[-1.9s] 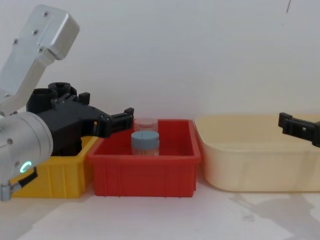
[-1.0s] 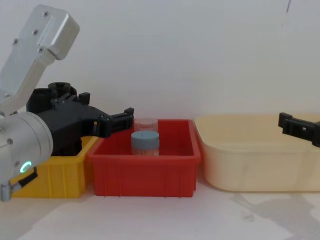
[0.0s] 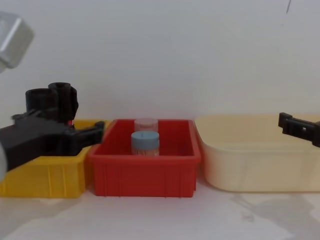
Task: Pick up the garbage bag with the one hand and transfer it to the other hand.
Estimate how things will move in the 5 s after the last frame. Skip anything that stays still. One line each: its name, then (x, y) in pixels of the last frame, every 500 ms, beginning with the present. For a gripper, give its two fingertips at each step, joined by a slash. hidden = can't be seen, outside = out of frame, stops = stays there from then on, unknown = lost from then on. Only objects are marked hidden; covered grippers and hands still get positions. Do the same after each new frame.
black garbage bag roll: (44, 136) (44, 136) (44, 136) (44, 136) (44, 136) (47, 132) (53, 92) (78, 47) (122, 42) (165, 43) (181, 44)
robot's left gripper: (61, 111)/(105, 126) (7, 119)/(55, 130) (3, 112)/(47, 121) (21, 106)/(61, 117) (37, 108)/(70, 119) (51, 110)/(68, 116) (60, 71)/(74, 77) (79, 15)/(94, 20) (128, 14)/(142, 16) (168, 19)/(181, 20) (187, 20)/(201, 21)

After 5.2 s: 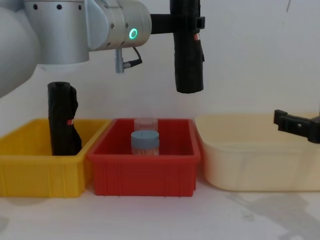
black garbage bag roll: (187, 44) (187, 46) (187, 48) (186, 49) (186, 49) stops
robot's left gripper: (191, 20)/(204, 21) (193, 20)/(207, 21) (191, 25)/(204, 26) stops
robot's right gripper: (277, 114)/outside (246, 96)/(285, 83) (225, 84)/(262, 74) (208, 82)/(245, 76) (187, 76)/(224, 67) (167, 73)/(205, 62) (159, 68)/(197, 57) (154, 65)/(191, 54) (155, 64)/(193, 53) (162, 66)/(199, 54) (161, 76)/(197, 64)

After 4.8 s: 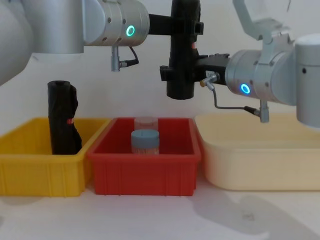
black garbage bag roll: (183, 49) (183, 49) (183, 49) (183, 49) (183, 49) (189, 48) (220, 50) (258, 65) (284, 97) (289, 128) (290, 128)
robot's left gripper: (189, 27)/(203, 28) (189, 27)/(203, 28) (189, 27)/(203, 28) (189, 27)/(203, 28) (189, 27)/(203, 28) (186, 27)/(208, 28) (174, 24)/(212, 25) (162, 18)/(199, 18) (133, 22)/(169, 24) (116, 27)/(152, 29) (112, 28)/(148, 31)
robot's right gripper: (162, 69)/(199, 57) (159, 83)/(194, 72) (156, 80)/(191, 70) (157, 76)/(187, 67) (162, 73)/(181, 68) (165, 72)/(185, 67) (196, 72)/(216, 70) (239, 86)/(260, 85) (265, 97)/(294, 94) (275, 89)/(315, 85) (282, 59)/outside

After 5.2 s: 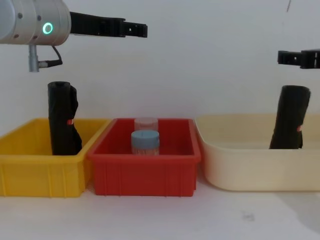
toothpick jar with blue lid: (146, 154) (146, 154) (146, 154) (146, 154) (146, 154) (146, 154) (146, 154) (146, 154) (146, 154) (147, 147) (149, 140)
robot's right gripper: (280, 54)/outside (246, 60)/(286, 52) (183, 83)/(221, 71) (153, 99)/(192, 89) (135, 118)/(174, 107) (120, 131)/(158, 118) (113, 134)/(151, 121) (119, 135)/(155, 121) (125, 137)/(160, 124) (127, 142)/(158, 131) (130, 138)/(154, 132)

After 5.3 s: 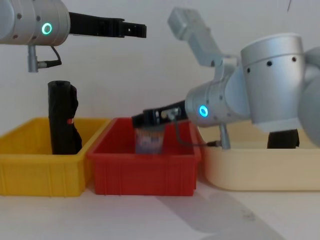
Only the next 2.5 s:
toothpick jar with blue lid: (150, 136) (179, 83) (233, 53) (239, 85) (246, 117) (251, 142)
robot's right gripper: (134, 123)/(159, 120) (166, 63)/(191, 66) (224, 27)/(250, 34) (245, 28)/(281, 39) (239, 36)/(275, 44) (213, 46)/(251, 48)

